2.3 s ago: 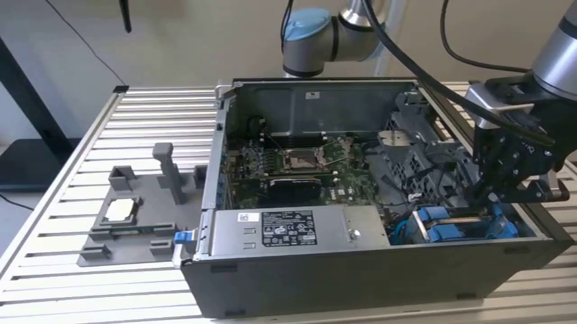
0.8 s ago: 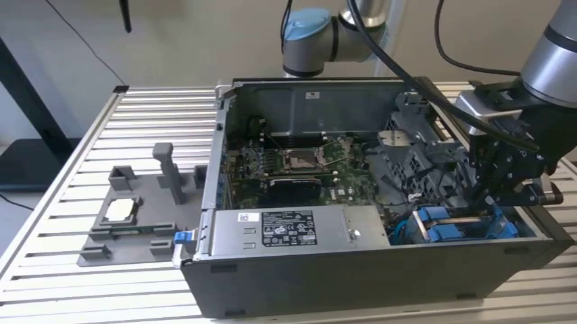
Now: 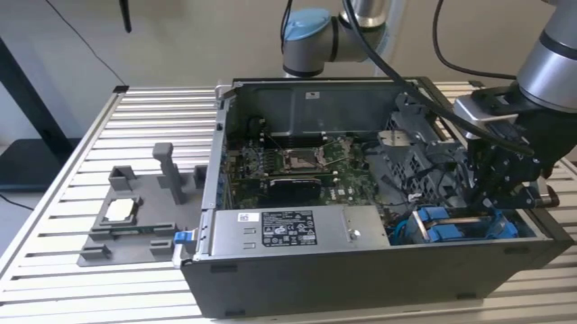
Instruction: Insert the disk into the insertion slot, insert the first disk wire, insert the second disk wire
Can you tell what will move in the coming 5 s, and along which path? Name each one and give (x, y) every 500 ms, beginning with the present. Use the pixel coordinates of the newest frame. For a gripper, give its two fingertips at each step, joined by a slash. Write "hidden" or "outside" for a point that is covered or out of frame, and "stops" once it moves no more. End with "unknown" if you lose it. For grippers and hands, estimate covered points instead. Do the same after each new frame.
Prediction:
gripper: (472, 202)/(476, 207) (472, 202)/(476, 208) (471, 200)/(478, 210) (475, 194)/(482, 204) (479, 188)/(487, 198) (482, 182)/(490, 192) (484, 178)/(492, 188) (484, 175)/(492, 185) (481, 172)/(489, 182) (474, 167)/(482, 177) (466, 160)/(473, 170)

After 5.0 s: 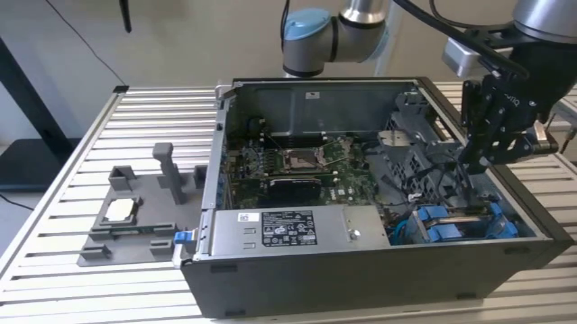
gripper: (466, 160)/(473, 170) (460, 155)/(466, 164) (460, 158)/(467, 167) (457, 156)/(464, 165) (453, 155)/(459, 164) (449, 156)/(455, 164) (446, 156)/(453, 165) stops

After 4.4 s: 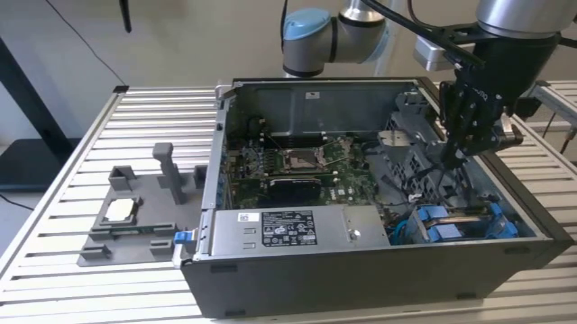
black disk power cable: (440, 182) (440, 182) (441, 182) (442, 182) (443, 183) (445, 185) (447, 187) (448, 188) stops
gripper: (446, 158)/(452, 166) (448, 160)/(450, 163) (448, 160)/(451, 163) (453, 167)/(455, 170) (458, 174)/(461, 178) (461, 180)/(464, 184) (463, 182)/(465, 186) (466, 183)/(468, 187) (465, 185)/(468, 189) (463, 187)/(465, 191) (462, 190)/(465, 194)

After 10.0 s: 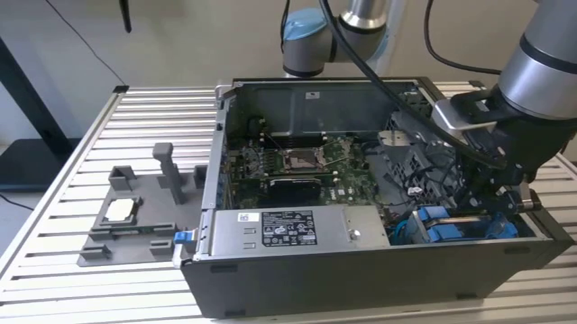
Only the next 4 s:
gripper: (462, 201)/(464, 205) (461, 198)/(466, 207) (462, 197)/(467, 206) (462, 196)/(468, 205) (464, 194)/(469, 203) (468, 188)/(473, 197) (471, 183)/(477, 192) stops

